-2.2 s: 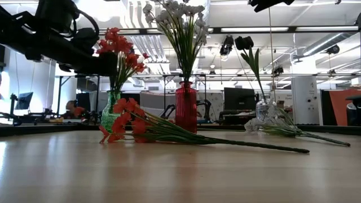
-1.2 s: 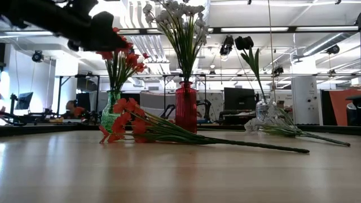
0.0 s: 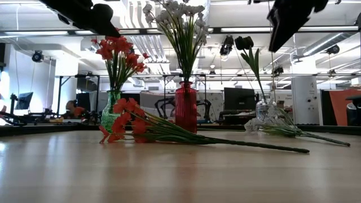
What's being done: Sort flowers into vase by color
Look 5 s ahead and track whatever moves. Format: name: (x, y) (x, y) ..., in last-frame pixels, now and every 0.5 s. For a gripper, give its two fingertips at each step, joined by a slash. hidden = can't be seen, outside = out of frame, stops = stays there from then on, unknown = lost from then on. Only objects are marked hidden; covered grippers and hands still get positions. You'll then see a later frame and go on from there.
robot's right gripper: (274, 51)/(272, 51) (244, 77)/(245, 75) (236, 93)/(236, 92) (230, 106)/(230, 106) (229, 113)/(229, 113) (228, 115)/(228, 115) (227, 119)/(227, 119) (228, 121)/(228, 121) (227, 123)/(227, 123) (229, 113)/(229, 113) (223, 111)/(223, 111)

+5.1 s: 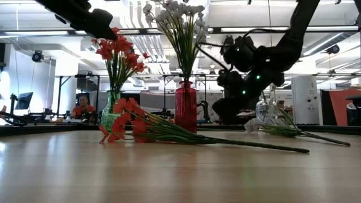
robot's right gripper: (223, 113)/(223, 113) (222, 118)/(222, 118) (222, 122)/(222, 121) (228, 128)/(228, 128) (225, 125)/(225, 125) (226, 124)/(226, 124) (221, 124)/(221, 124) (219, 121)/(219, 121) (219, 121)/(219, 121) (220, 121)/(220, 121) (218, 129)/(218, 129)

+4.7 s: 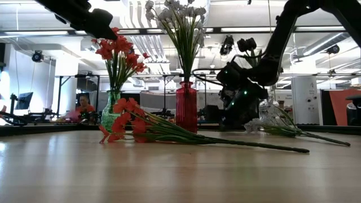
black tulip with green stem: (195, 127) (195, 127) (195, 127) (195, 127) (195, 127) (195, 127) (195, 127) (195, 128) (196, 128) (196, 121) (197, 109)
robot's right gripper: (221, 128)/(221, 128) (219, 131)/(219, 131) (220, 132)/(220, 132) (218, 133)/(218, 133) (218, 124)/(218, 124) (219, 127)/(221, 128) (218, 128)/(220, 128) (219, 133)/(221, 133) (221, 135)/(221, 135) (221, 119)/(221, 119) (224, 106)/(224, 106)

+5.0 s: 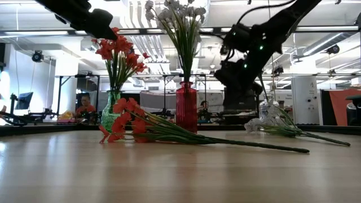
black tulip with green stem: (197, 109) (200, 87) (204, 56) (208, 25) (211, 7) hidden hidden hidden (222, 1) (199, 3) (177, 6)
robot's left gripper: (104, 32)/(116, 38) (104, 32)/(116, 37) (115, 27)/(125, 29) outside outside outside outside outside outside outside outside
robot's right gripper: (224, 106)/(224, 106) (236, 89)/(236, 89) (246, 79)/(246, 79) (240, 53)/(240, 53) (236, 7)/(236, 7) outside outside outside outside outside outside

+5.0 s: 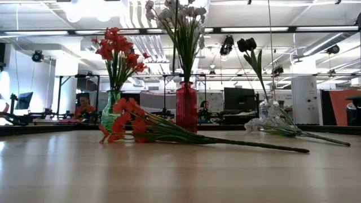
black tulip with green stem: (177, 6) (175, 6) (172, 6) (186, 5) (225, 2) (239, 9) (255, 21) (262, 27) (262, 33) (261, 36) (261, 39)
robot's right gripper: outside outside outside outside outside outside (251, 18)/(251, 18) (258, 17)/(258, 17) (258, 26)/(258, 26) (258, 28)/(258, 28) (257, 29)/(257, 29)

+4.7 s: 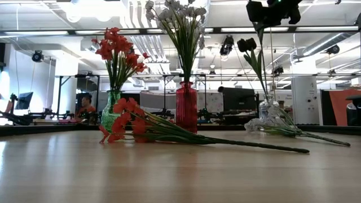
black tulip with green stem: (261, 37) (261, 39) (261, 42) (261, 48) (260, 60) (260, 72) stops
robot's left gripper: outside outside outside outside outside outside outside outside (158, 0)/outside (121, 36)/(123, 32) (111, 26)/(110, 23)
robot's right gripper: (257, 28)/(257, 28) (257, 32)/(257, 32) (258, 35)/(258, 35) (257, 35)/(259, 35) (255, 35)/(261, 35) (254, 29)/(262, 30) (239, 14)/(245, 18) outside outside/(244, 1) (243, 45)/(242, 53) (216, 86)/(216, 92)

